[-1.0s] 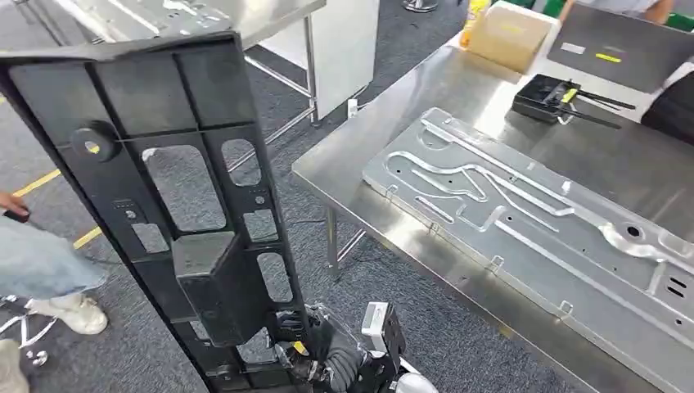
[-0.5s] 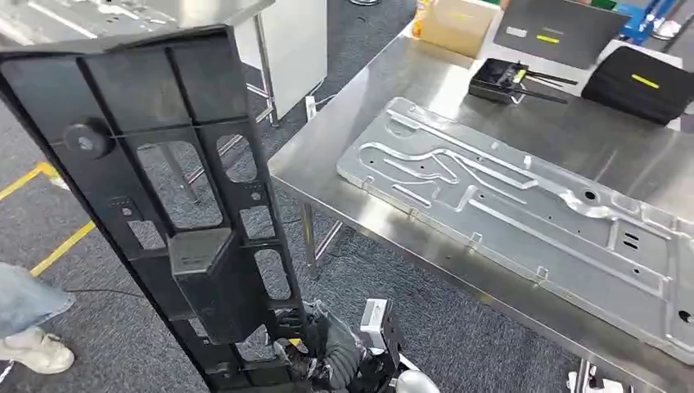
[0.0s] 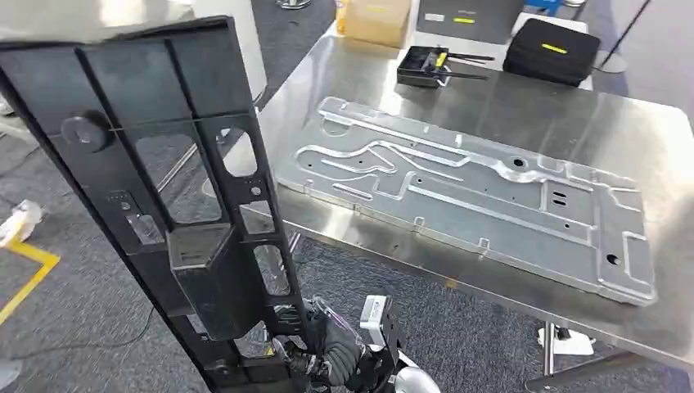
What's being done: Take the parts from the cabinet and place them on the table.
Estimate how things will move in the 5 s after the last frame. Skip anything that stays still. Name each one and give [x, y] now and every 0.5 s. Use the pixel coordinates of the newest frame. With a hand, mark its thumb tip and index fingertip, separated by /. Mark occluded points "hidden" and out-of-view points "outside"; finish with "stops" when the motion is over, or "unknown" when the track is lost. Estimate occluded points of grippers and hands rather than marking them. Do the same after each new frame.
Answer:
black plastic frame part: [177, 198] [175, 196] [176, 195] [178, 193] [180, 191] [178, 192] [180, 190] [177, 193] [179, 193] [179, 192] [198, 173]
five-fingered robot hand: [275, 343]/[282, 314] [273, 342]/[281, 313] [275, 339]/[282, 310] [277, 337]/[283, 308] [279, 334]/[284, 306] [278, 335]/[283, 307] [279, 333]/[285, 305] [278, 334]/[283, 306] [279, 334]/[284, 307] [280, 333]/[284, 306] [292, 316]/[295, 287]

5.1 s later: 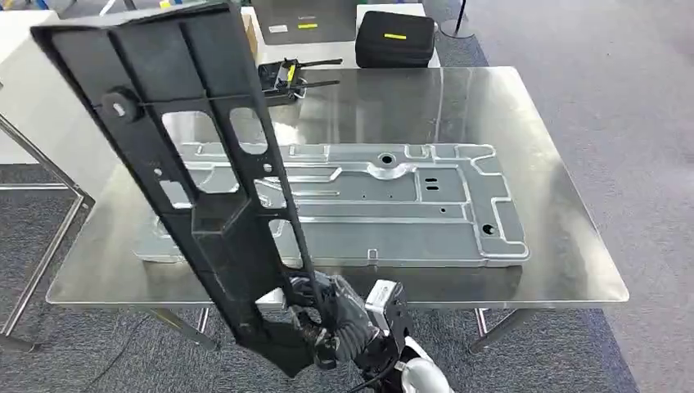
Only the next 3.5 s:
black plastic frame part: [203, 168] [341, 58] [367, 38] [310, 96] [320, 162] [316, 198] [302, 206] [304, 205]
five-fingered robot hand: [295, 312]/[297, 282] [367, 163]/[374, 134] [397, 96]/[401, 75] [372, 139]/[374, 116] [367, 185]/[366, 161] [362, 218]/[359, 195] [353, 243]/[359, 196] [350, 253]/[366, 193]

